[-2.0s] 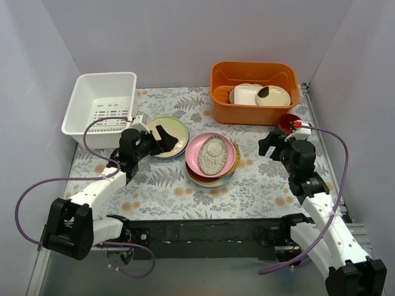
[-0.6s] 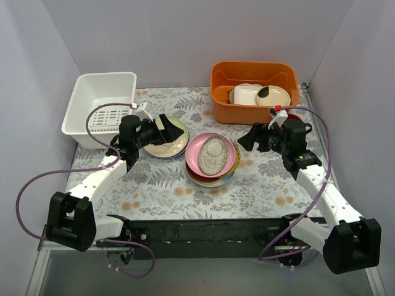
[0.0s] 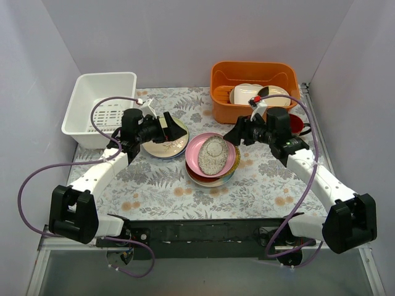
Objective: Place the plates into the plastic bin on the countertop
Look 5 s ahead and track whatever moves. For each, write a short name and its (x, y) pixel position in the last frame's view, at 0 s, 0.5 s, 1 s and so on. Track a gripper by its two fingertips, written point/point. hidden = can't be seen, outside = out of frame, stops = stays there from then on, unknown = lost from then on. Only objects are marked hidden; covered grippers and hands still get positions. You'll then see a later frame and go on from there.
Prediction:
speckled oval plate: (213, 155) (213, 155) (213, 155) (213, 155) (213, 155) (214, 157) (216, 158) (216, 156) (214, 152) (211, 145) (196, 134)
robot's left gripper: (172, 134)/(187, 132) (184, 135)/(198, 136) (194, 145)/(207, 146) (202, 147)/(214, 148) (205, 145)/(214, 146) (208, 145)/(213, 146) (210, 147)/(211, 147) (209, 147)/(210, 147) (206, 141)/(208, 141) (202, 135)/(203, 135) (185, 125)/(186, 125)
robot's right gripper: (224, 136)/(234, 134) (222, 140)/(231, 138) (223, 143)/(231, 142) (223, 144)/(231, 143) (223, 145)/(231, 144) (220, 154)/(227, 153) (219, 155)/(226, 154) (217, 155)/(228, 152) (218, 151)/(229, 148) (221, 148)/(233, 144) (221, 148)/(234, 144)

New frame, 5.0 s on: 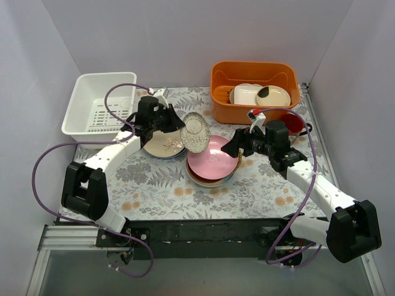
speckled oval plate: (195, 133) (180, 119) (161, 107) (139, 99) (120, 99) (108, 100) (107, 103) (108, 107) (109, 106) (114, 107) (114, 110)
robot's left gripper: (183, 124)/(184, 124) (166, 113)/(167, 112) (147, 104)/(148, 103) (123, 99)/(125, 98) (106, 103)/(107, 101) (92, 106)/(93, 105) (92, 107)/(93, 106) (95, 112)/(95, 111) (95, 109)/(96, 108) (101, 109)/(102, 108) (102, 112)/(103, 111)

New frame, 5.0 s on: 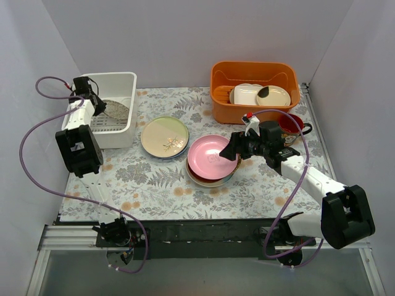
robot's left gripper: (102, 111)/(103, 110) (105, 116)/(107, 114) (97, 117)/(113, 105) (98, 110)/(115, 99) (97, 102)/(115, 90) (109, 94)/(128, 83) (136, 94)/(151, 88) (154, 102)/(166, 99) (169, 126)/(181, 123) (177, 139)/(189, 136) (183, 154)/(193, 152)
robot's right gripper: (220, 153)/(232, 150) (220, 153)/(232, 150) (220, 154)/(232, 151) (220, 154)/(232, 151) (220, 153)/(232, 151) (220, 153)/(232, 149) (221, 153)/(233, 150) (221, 154)/(233, 151) (223, 154)/(235, 151) (226, 154)/(239, 152) (229, 156)/(240, 154)

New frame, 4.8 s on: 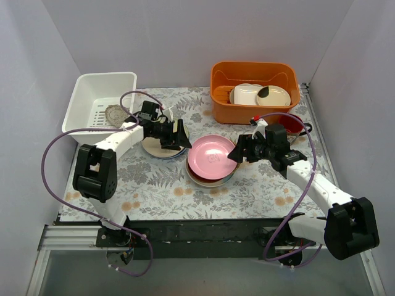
pink round plate: (212, 157) (212, 157) (212, 157) (212, 157) (211, 158) (211, 158) (210, 158) (208, 154) (210, 146) (211, 136) (205, 125)
robot's left gripper: (181, 149)/(191, 147) (185, 155)/(193, 153) (188, 155)/(194, 154) (190, 155)/(193, 154) (190, 155)/(191, 155) (190, 155)/(191, 155) (190, 155)/(191, 155) (187, 151)/(188, 151) (188, 144)/(189, 144) (189, 134)/(190, 134) (184, 126)/(185, 126)

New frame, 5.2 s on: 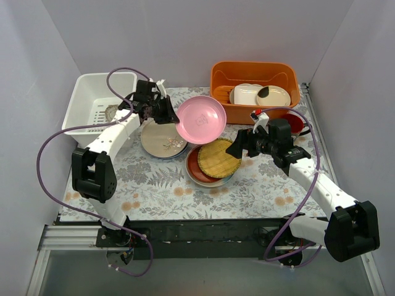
pink round plate: (201, 120) (187, 109) (175, 104) (159, 98) (143, 93) (130, 92) (118, 89) (109, 89) (103, 91) (104, 98) (109, 108)
robot's left gripper: (178, 121)/(179, 121) (165, 114)/(166, 113) (157, 111)/(158, 110) (139, 108)/(140, 107) (124, 106)/(125, 105) (112, 106)/(113, 105) (102, 105)/(102, 104) (93, 106)/(94, 105) (88, 108)/(88, 106) (88, 113)/(89, 112) (94, 121)/(95, 120)

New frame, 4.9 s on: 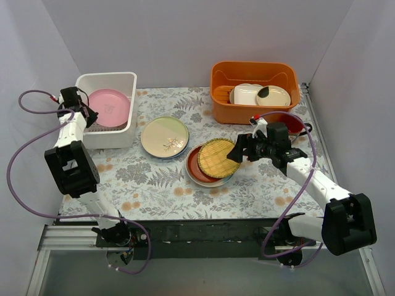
robot's left gripper: (93, 121)/(94, 120) (96, 120)/(97, 119) (94, 121)/(99, 116) (87, 120)/(104, 106) (88, 113)/(105, 100) (106, 105)/(124, 93) (128, 110)/(146, 100) (145, 114)/(163, 107) (158, 117)/(174, 113) (170, 128)/(181, 124) (174, 131)/(184, 127)
robot's right gripper: (227, 156)/(241, 153) (227, 156)/(241, 153) (227, 157)/(241, 155) (227, 158)/(241, 155) (227, 158)/(241, 156) (229, 160)/(241, 159) (233, 160)/(237, 160) (233, 158)/(233, 158) (234, 157)/(234, 157) (234, 156)/(234, 156) (236, 153)/(236, 153)

